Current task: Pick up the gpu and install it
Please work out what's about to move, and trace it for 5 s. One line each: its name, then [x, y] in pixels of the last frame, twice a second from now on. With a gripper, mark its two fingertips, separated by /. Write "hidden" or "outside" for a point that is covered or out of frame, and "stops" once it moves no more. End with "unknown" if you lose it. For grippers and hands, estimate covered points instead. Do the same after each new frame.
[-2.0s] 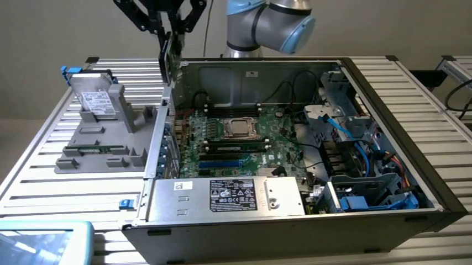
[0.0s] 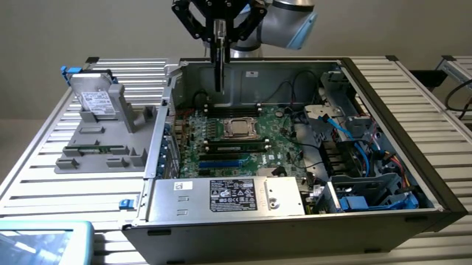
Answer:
graphics card: [219, 63] [232, 64] [245, 65] [256, 65] [262, 66] stops
gripper: [223, 57]/[212, 57] [235, 60]/[224, 59] [247, 61]/[236, 61] [259, 62]/[248, 61] [266, 62]/[256, 62] stops

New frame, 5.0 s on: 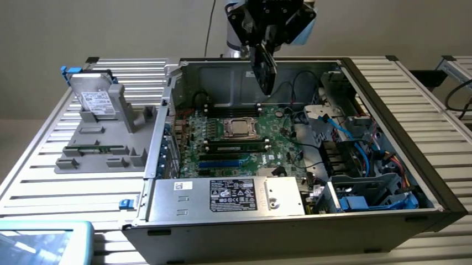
graphics card: [262, 66] [261, 65] [259, 64] [257, 64] [256, 64] [254, 64] [253, 63] [251, 63] [250, 64] stops
gripper: [264, 61]/[254, 61] [263, 61]/[253, 62] [262, 61]/[252, 63] [260, 61]/[251, 63] [259, 62]/[250, 64] [258, 63]/[250, 66] [256, 63]/[249, 67] [256, 64]/[249, 68] [255, 65]/[249, 69] stops

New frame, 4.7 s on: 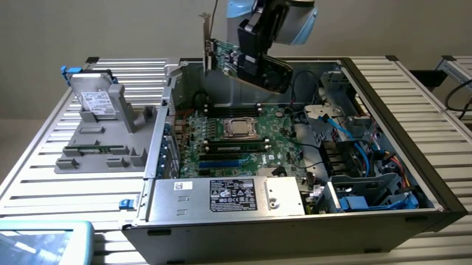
graphics card: [249, 66] [248, 67] [248, 69] [248, 71] [249, 73] [250, 74] [251, 76] stops
gripper: [255, 66]/[250, 71] [256, 67]/[252, 72] [256, 68]/[253, 73] [257, 69]/[254, 75] [257, 71]/[256, 77] [258, 73]/[258, 79] [259, 75]/[259, 80] stops

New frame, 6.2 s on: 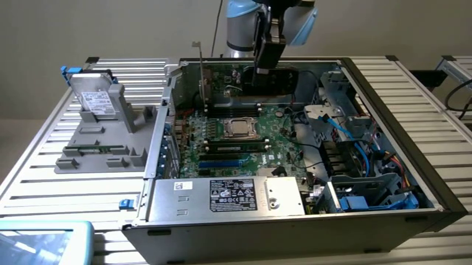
graphics card: [249, 80] [248, 79] [247, 79] [246, 79] [245, 78] [245, 79] [244, 79] [243, 80] [243, 82] [243, 84] [243, 88]
gripper: [257, 78]/[258, 84] [256, 77]/[257, 83] [255, 77]/[256, 83] [254, 76]/[255, 81] [253, 76]/[254, 82] [252, 77]/[253, 82] [252, 77]/[252, 83] [250, 79]/[251, 84] [250, 79]/[250, 85] [250, 82]/[250, 88] [250, 84]/[251, 90]

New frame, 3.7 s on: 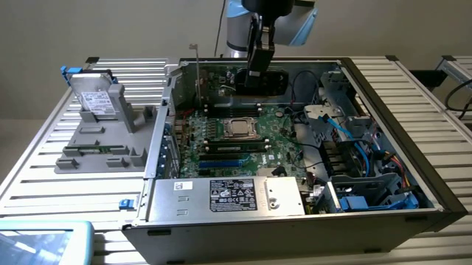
graphics card: [243, 81] [243, 83] [243, 85] [243, 89] [243, 93] [243, 97] [243, 101] [243, 105] [241, 109] [237, 113] [234, 118]
gripper: [250, 79]/[250, 84] [250, 80]/[250, 86] [250, 83]/[250, 89] [250, 86]/[251, 92] [251, 91]/[251, 97] [251, 95]/[251, 101] [250, 99]/[251, 105] [250, 103]/[250, 109] [249, 108]/[249, 114] [245, 111]/[245, 118] [242, 116]/[242, 122]

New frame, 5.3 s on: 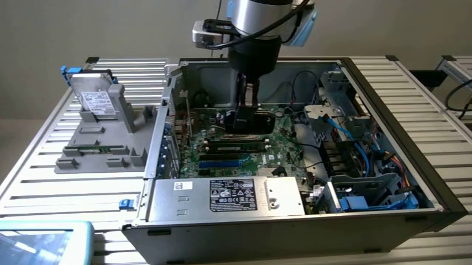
graphics card: [232, 121] [229, 124] [228, 128] [227, 132] [226, 136] [224, 140] [224, 144] [223, 146] stops
gripper: [239, 118]/[239, 125] [237, 122]/[237, 128] [235, 125]/[235, 132] [234, 129]/[234, 135] [234, 133]/[234, 139] [233, 136]/[233, 143] [232, 140]/[232, 147] [231, 144]/[230, 150] stops

